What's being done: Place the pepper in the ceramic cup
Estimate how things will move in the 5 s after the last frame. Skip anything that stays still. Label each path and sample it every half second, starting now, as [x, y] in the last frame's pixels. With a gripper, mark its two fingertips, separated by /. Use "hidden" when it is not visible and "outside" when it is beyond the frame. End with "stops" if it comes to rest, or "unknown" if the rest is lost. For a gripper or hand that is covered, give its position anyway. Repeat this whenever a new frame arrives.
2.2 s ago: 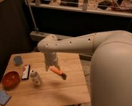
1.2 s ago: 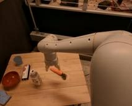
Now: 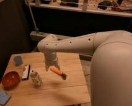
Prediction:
robot's right gripper: [46, 70]/[59, 68] [47, 70]/[60, 68] [52, 67]/[62, 61] [54, 65]/[62, 58] [51, 68]/[58, 60] [50, 69]/[56, 60] [50, 71]/[56, 62] [50, 72]/[55, 64] [49, 73]/[54, 65] stops

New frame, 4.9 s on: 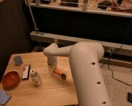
orange toy carrot: [59, 73] [59, 73] [59, 73] [59, 73] [59, 73] [58, 72] [57, 69] [54, 64] [50, 60] [45, 56] [39, 53]
robot's right gripper: [49, 74]/[54, 66] [50, 73]/[54, 67] [51, 73]/[54, 68] [51, 73]/[54, 68] [51, 72]/[54, 68] [50, 72]/[53, 67] [48, 68]/[51, 63] [46, 63]/[49, 59] [42, 57]/[45, 53] [36, 55]/[39, 50] [30, 54]/[32, 49]

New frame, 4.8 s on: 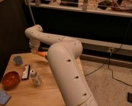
orange toy carrot: [41, 54] [36, 52] [33, 50] [29, 51] [26, 52] [23, 52] [22, 52] [20, 52] [18, 53] [15, 54] [13, 54]
robot's right gripper: [33, 55]/[35, 50] [27, 52]/[29, 48] [24, 51]/[26, 46] [21, 52]/[22, 47] [18, 53]/[20, 48] [15, 53]/[17, 48] [13, 53]/[15, 48] [12, 54]/[13, 48] [9, 54]/[11, 49] [6, 55]/[7, 50] [4, 56]/[5, 50]

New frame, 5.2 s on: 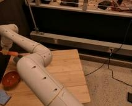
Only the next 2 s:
robot's right gripper: [4, 55]/[5, 50] [2, 55]/[4, 49] [1, 55]/[3, 50] [1, 56]/[2, 51] [2, 56]/[3, 51]

